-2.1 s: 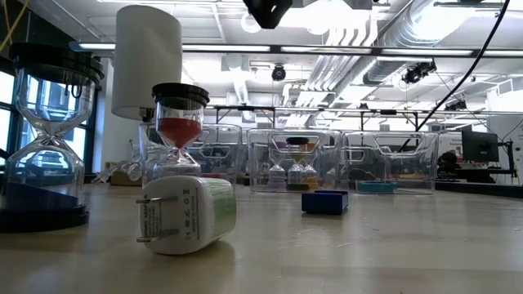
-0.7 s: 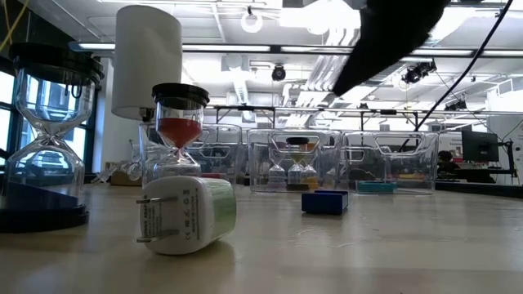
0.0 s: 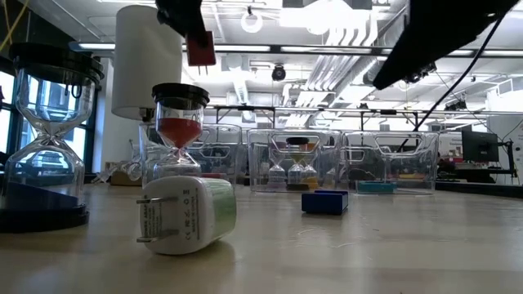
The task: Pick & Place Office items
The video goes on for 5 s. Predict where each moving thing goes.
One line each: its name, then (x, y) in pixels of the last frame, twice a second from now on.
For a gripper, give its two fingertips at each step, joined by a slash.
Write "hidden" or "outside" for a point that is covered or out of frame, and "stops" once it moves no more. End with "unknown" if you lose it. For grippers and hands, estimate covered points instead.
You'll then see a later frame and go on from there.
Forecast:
red plug adapter: (201, 50) hidden hidden hidden (189, 138) (179, 142) (172, 145) (183, 145) (195, 146) (198, 141) (200, 139)
robot's left gripper: (204, 45)/(206, 43) (191, 63)/(194, 62) (184, 94)/(187, 94) (191, 109)/(195, 108) (194, 127)/(197, 128) (185, 127)/(182, 130) (185, 138)/(176, 143) (185, 139)/(175, 144) (197, 132)/(191, 137) (210, 108)/(205, 112) (202, 134)/(195, 138)
robot's right gripper: (372, 87)/(375, 84) (378, 100)/(381, 100) (376, 101)/(379, 104) (371, 99)/(374, 100) (370, 98)/(372, 99) (365, 95)/(368, 96) (365, 96)/(369, 97) (360, 114)/(364, 114) stops

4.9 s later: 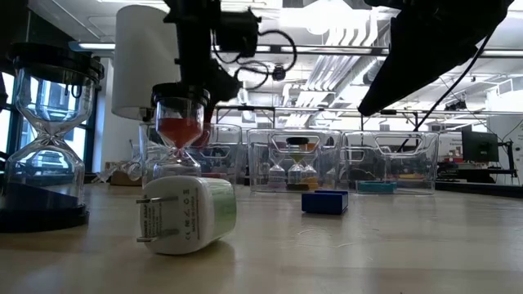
red plug adapter: (200, 137) (199, 146) (196, 153) (194, 161) (192, 168) stops
robot's left gripper: (204, 128)/(197, 132) (202, 140)/(195, 144) (196, 154)/(190, 158) (196, 158)/(187, 163) (199, 155)/(189, 160) (200, 155)/(188, 159) (207, 124)/(195, 130) (214, 44)/(203, 55) (217, 37)/(202, 54) (193, 9)/(183, 6) outside
robot's right gripper: (360, 113)/(363, 113) (361, 114)/(364, 113) (361, 114)/(364, 113) (361, 114)/(364, 113) (361, 114)/(364, 113) (361, 114)/(364, 114) (361, 114)/(364, 114) (355, 109)/(359, 110) (357, 100)/(360, 105) (357, 101)/(361, 105) (353, 98)/(357, 103)

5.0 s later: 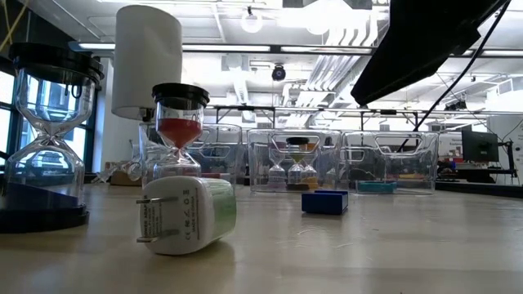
robot's left gripper: outside outside (193, 21)/outside (187, 41)/outside (207, 14)/outside (197, 53)/(188, 9) (197, 73)/(187, 41) (191, 91)/(180, 67) (187, 113)/(173, 100) (188, 123)/(174, 116) (189, 124)/(176, 121)
robot's right gripper: (353, 98)/(357, 103) (355, 98)/(358, 103) (355, 99)/(358, 103) (354, 98)/(358, 103) (376, 89)/(375, 96) (398, 83)/(391, 91) (415, 95)/(406, 103) (414, 93)/(405, 101) (416, 90)/(406, 99) stops

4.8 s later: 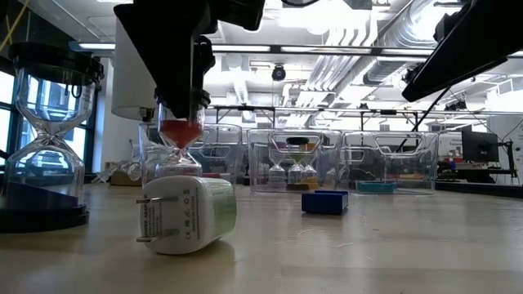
red sand hourglass: (180, 150) (180, 150) (180, 150) (181, 150) (209, 89) (234, 45) (248, 71) (262, 97) (274, 120) (273, 134) (272, 148)
robot's left gripper: (192, 122)/(180, 118) (187, 136)/(172, 136) (186, 138)/(174, 139) (185, 141)/(179, 143) (196, 108)/(192, 105) (239, 40)/(247, 28) (264, 65)/(273, 58) (268, 91)/(276, 86) (269, 115)/(276, 112) (265, 128)/(273, 127) (264, 144)/(272, 144)
robot's right gripper: (416, 88)/(406, 98) (416, 88)/(406, 98) (416, 88)/(406, 98) (416, 88)/(405, 98) (415, 88)/(405, 97) (421, 80)/(410, 89) (412, 85)/(405, 90) (404, 93)/(403, 95) (399, 101)/(399, 101) stops

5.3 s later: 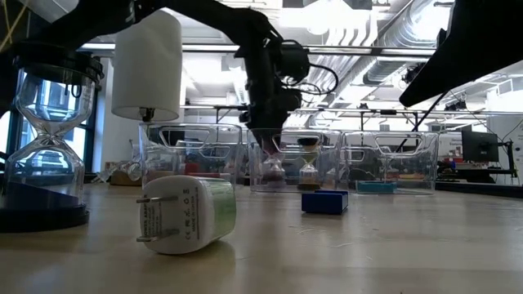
robot's left gripper: (265, 149)/(273, 148) (265, 156)/(273, 156) (264, 156)/(275, 155) (262, 118)/(272, 113) (223, 69)/(229, 55) (218, 43)/(213, 17) (206, 20)/outside (203, 15)/outside (208, 33)/(187, 2) (209, 37)/(189, 8) (209, 37)/(189, 8)
robot's right gripper: (400, 102)/(400, 102) (402, 104)/(402, 104) (405, 105)/(405, 105) (406, 106)/(406, 106) (411, 105)/(410, 105) (427, 105)/(423, 110) outside outside outside outside outside

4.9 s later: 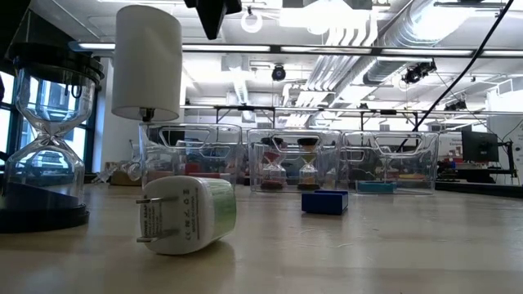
robot's left gripper: (209, 37)/(189, 8) (209, 37)/(189, 8) (211, 37)/(186, 9) (210, 37)/(188, 8) (214, 36)/(193, 8) (217, 36)/(198, 7) (217, 36)/(198, 7) (230, 33)/(217, 3) (237, 38)/(228, 9) (243, 37)/(235, 9) (243, 37)/(235, 8)

